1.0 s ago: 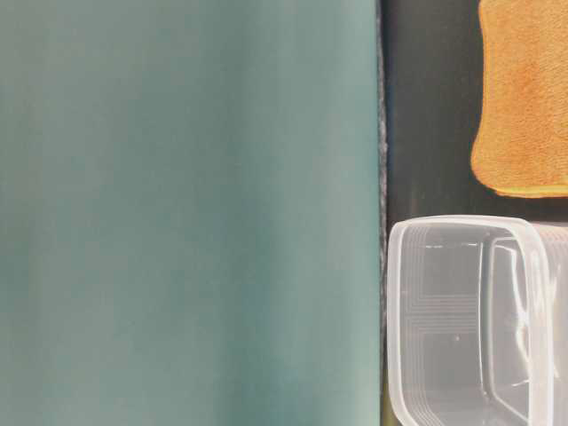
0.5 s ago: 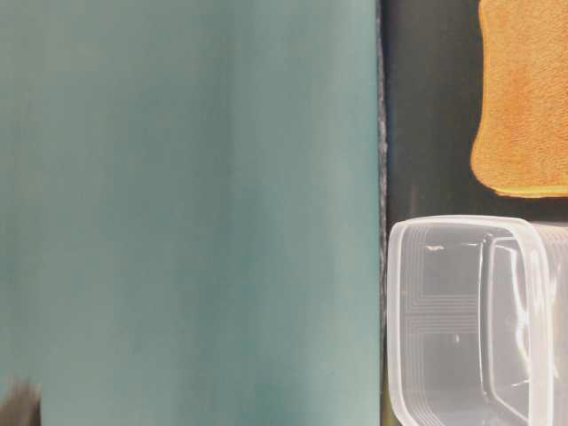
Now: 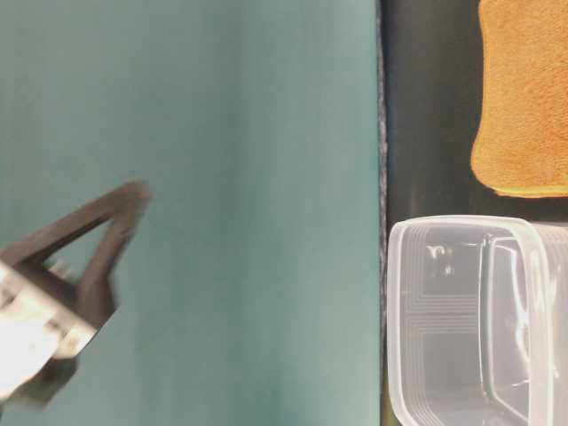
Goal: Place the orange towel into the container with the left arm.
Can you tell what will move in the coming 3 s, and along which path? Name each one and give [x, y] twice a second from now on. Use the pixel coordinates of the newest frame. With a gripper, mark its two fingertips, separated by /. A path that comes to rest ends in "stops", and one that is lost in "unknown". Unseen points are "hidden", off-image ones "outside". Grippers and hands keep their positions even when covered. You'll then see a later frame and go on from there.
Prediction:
orange towel: [525, 98] [525, 98] [526, 97] [496, 91] [351, 117] [307, 313] [358, 333]
robot gripper: [145, 191]/[138, 184] [420, 88]/[418, 71] [566, 73]/[566, 55] [511, 56]/[510, 37] [281, 88]/[278, 76] [255, 334]/[254, 323] [311, 367]/[310, 356]

